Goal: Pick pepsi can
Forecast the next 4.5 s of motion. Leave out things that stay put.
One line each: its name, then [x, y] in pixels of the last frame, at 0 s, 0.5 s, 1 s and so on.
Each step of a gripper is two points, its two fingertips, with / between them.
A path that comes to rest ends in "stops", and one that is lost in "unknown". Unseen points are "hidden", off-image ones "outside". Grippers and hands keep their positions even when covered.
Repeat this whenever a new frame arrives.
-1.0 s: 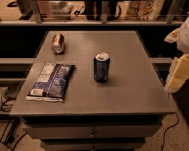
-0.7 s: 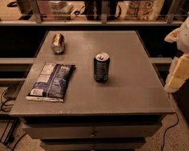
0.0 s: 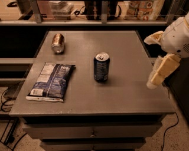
blue Pepsi can: [102, 67] [102, 67] [102, 67] [102, 67] [102, 67] [102, 67] [102, 67] [103, 63] [106, 56] [109, 45]
robot gripper: [150, 86]/[146, 41] [146, 85]/[142, 41] [135, 84]/[130, 40] [121, 84]/[117, 41] [109, 84]/[107, 44] [102, 79]/[102, 46] [97, 71]/[97, 54] [99, 66]/[99, 50] [102, 59]/[101, 42] [105, 48]/[105, 29]

